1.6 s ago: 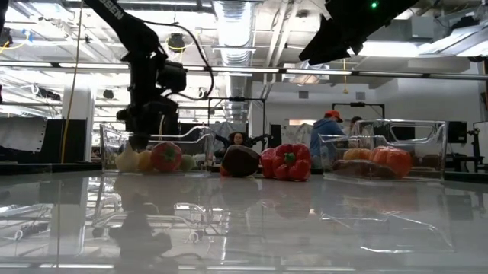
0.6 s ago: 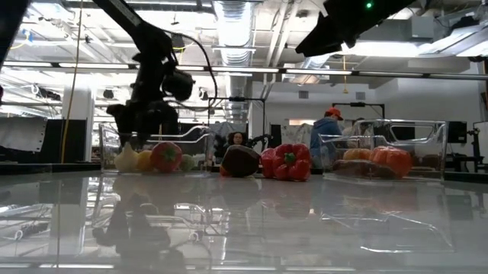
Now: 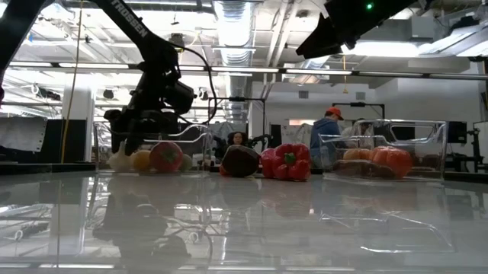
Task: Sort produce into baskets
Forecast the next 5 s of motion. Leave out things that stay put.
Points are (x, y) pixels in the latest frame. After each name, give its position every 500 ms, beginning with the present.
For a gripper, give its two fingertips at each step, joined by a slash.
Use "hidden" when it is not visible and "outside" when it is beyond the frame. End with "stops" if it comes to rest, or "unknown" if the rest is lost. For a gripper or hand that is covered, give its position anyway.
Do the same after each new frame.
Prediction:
white garlic bulb: (120, 160) (121, 158) (136, 148) (207, 110) (270, 98) (318, 104) (344, 103) (364, 135) (380, 168) stops
robot's left gripper: (114, 153)/(124, 156) (115, 153)/(118, 154) (128, 141)/(129, 141) (194, 100)/(195, 100) (264, 93)/(264, 92) (313, 103)/(313, 102) (342, 98)/(344, 96) (324, 103)/(334, 95) (292, 114)/(297, 111) (260, 114)/(266, 116) (247, 134)/(251, 143)
robot's right gripper: (298, 51)/(306, 56) (299, 52)/(307, 57) (301, 55)/(309, 60) (325, 43)/(333, 51) (332, 32)/(340, 42) (344, 20)/(351, 33) (349, 6)/(353, 22) (350, 11)/(354, 26) (355, 10)/(357, 27) (356, 6)/(360, 23) (350, 8)/(355, 22)

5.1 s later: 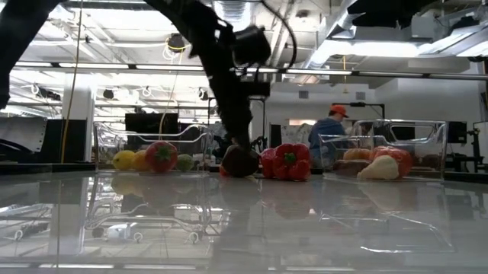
dark mango: (240, 161) (238, 161) (246, 102) (191, 96) (184, 130) (179, 157) stops
small red strawberry: (226, 170) (226, 170) (226, 170) (226, 170) (226, 170) (226, 170) (226, 170) (226, 170) (226, 170) (229, 156) (230, 123)
red tomato: (161, 156) (161, 156) (161, 156) (161, 156) (152, 156) (144, 156) stops
robot's left gripper: (246, 141)/(249, 151) (238, 159)/(238, 167) (245, 100)/(249, 103) (189, 90)/(198, 94) (210, 96)/(219, 97) (233, 129)/(236, 135) (234, 155)/(234, 161) (231, 162)/(230, 167) (226, 173)/(224, 178) (234, 162)/(232, 165) (236, 121)/(236, 122)

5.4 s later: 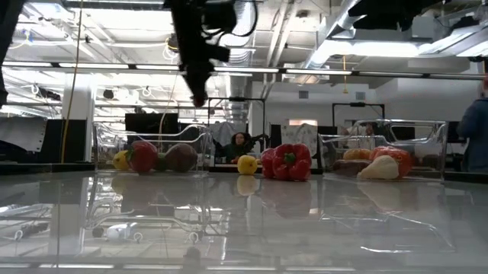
small red strawberry: (198, 101) (158, 164) stops
yellow lemon: (247, 165) (247, 165) (247, 165) (243, 165) (232, 164) (231, 164) (234, 149) (238, 111) (215, 89) (172, 117) (164, 142)
robot's left gripper: (201, 104)/(202, 105) (198, 109)/(204, 113) (234, 131)/(239, 135) (249, 148)/(258, 153) (239, 160)/(246, 166) (228, 163)/(233, 168) (233, 160)/(235, 164) (247, 116)/(250, 118) (217, 87)/(219, 87) (168, 93)/(173, 97) (204, 113)/(210, 116)

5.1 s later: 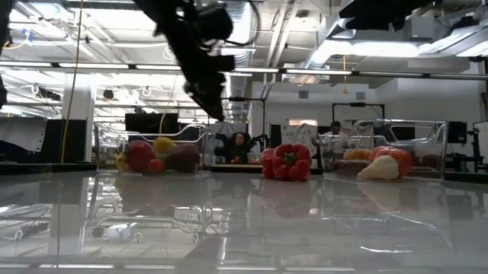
white garlic bulb: (380, 168) (380, 168) (380, 168) (380, 168) (380, 168) (380, 168) (380, 168) (380, 168) (380, 168) (383, 168) (391, 168)
red bell pepper: (278, 163) (278, 163) (278, 163) (279, 163) (273, 163) (272, 138) (292, 85) (326, 74) (352, 106) (372, 149) (371, 156)
robot's left gripper: (214, 118)/(221, 122) (262, 128)/(274, 125) (269, 147)/(288, 142) (266, 151)/(286, 149) (271, 165)/(289, 163) (261, 145)/(271, 145) (288, 94)/(296, 88) (326, 61)/(339, 54) (352, 94)/(368, 87) (342, 96)/(363, 89) (289, 121)/(302, 116)
robot's right gripper: (340, 15)/(347, 27) (341, 16)/(348, 27) (341, 15)/(347, 26) (341, 13)/(347, 25) (341, 13)/(347, 25) (341, 14)/(347, 26) (345, 26)/(349, 35) (353, 16)/(363, 24) (360, 3)/(368, 14) (360, 4)/(368, 15) (363, 4)/(371, 15)

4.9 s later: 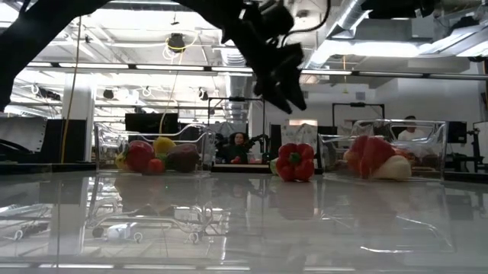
red bell pepper: (295, 162) (295, 162) (298, 162) (302, 162) (307, 161) (309, 132) (351, 94) (363, 104) (375, 114) (385, 123) (385, 123)
robot's left gripper: (292, 113)/(305, 111) (290, 131)/(294, 136) (295, 143)/(299, 146) (292, 156)/(297, 162) (297, 154)/(301, 157) (300, 128)/(304, 131) (339, 93)/(348, 92) (354, 114)/(369, 111) (297, 123)/(304, 127) (279, 129)/(293, 127) (273, 75)/(285, 73)
robot's right gripper: (363, 5)/(371, 15) (363, 4)/(371, 14) (363, 2)/(371, 13) outside/(370, 11) outside/(370, 11) (362, 1)/(370, 12) outside/(370, 11) (362, 0)/(370, 11) outside/(370, 10) (358, 1)/(366, 12) (346, 21)/(355, 31)

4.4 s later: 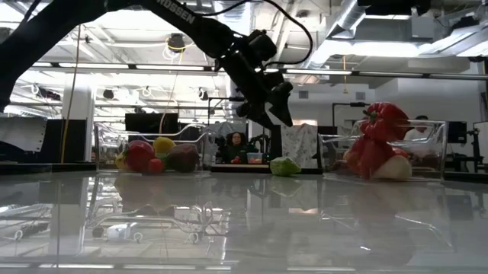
red bell pepper: (385, 123) (385, 123) (385, 123) (385, 123) (385, 123) (385, 123) (386, 123) (386, 123) (386, 123) (387, 123) (396, 135)
light green vegetable: (285, 167) (285, 167) (285, 167) (285, 167) (286, 167) (286, 167) (287, 167) (304, 145) (320, 123) (344, 111) (346, 128)
robot's left gripper: (276, 130)/(292, 127) (284, 79)/(297, 78) (222, 37)/(231, 26) (189, 37)/(195, 27) (173, 31)/(177, 17) (163, 26)/(166, 8) (162, 26)/(164, 9) (162, 27)/(164, 10) (161, 29)/(164, 13) (161, 31)/(163, 14) (166, 19)/outside
robot's right gripper: (359, 1)/(368, 12) (350, 17)/(358, 26) (291, 70)/(305, 76) (269, 139)/(283, 138) (272, 162)/(285, 159) (270, 150)/(281, 147) (273, 161)/(287, 156) (276, 170)/(286, 166) (283, 127)/(293, 125) (327, 114)/(338, 112) (349, 120)/(363, 120)

